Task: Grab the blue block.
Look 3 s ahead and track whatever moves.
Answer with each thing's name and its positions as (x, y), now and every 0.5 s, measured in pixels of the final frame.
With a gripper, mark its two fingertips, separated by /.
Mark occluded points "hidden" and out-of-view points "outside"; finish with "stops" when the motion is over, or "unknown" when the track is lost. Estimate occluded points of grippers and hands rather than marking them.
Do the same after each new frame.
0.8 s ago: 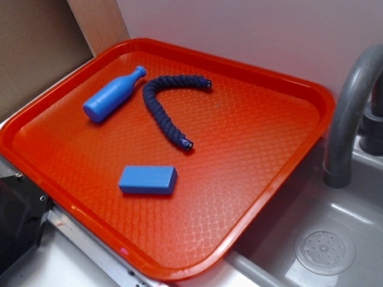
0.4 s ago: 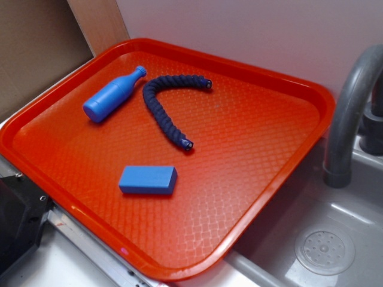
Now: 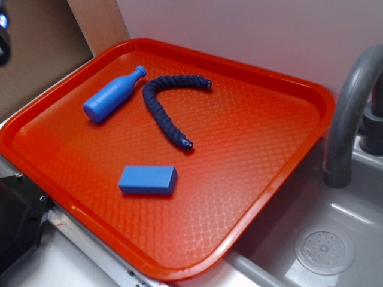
blue rectangular block: (148, 180) (149, 179) (151, 177) (154, 175) (156, 174) (143, 173) (118, 149)
robot's right gripper: (25, 16)/(29, 39) (124, 89)/(114, 122) (156, 141)/(145, 178) (169, 154)/(160, 190) (170, 158)/(161, 190) (166, 147)/(154, 180) (119, 77)/(119, 106)

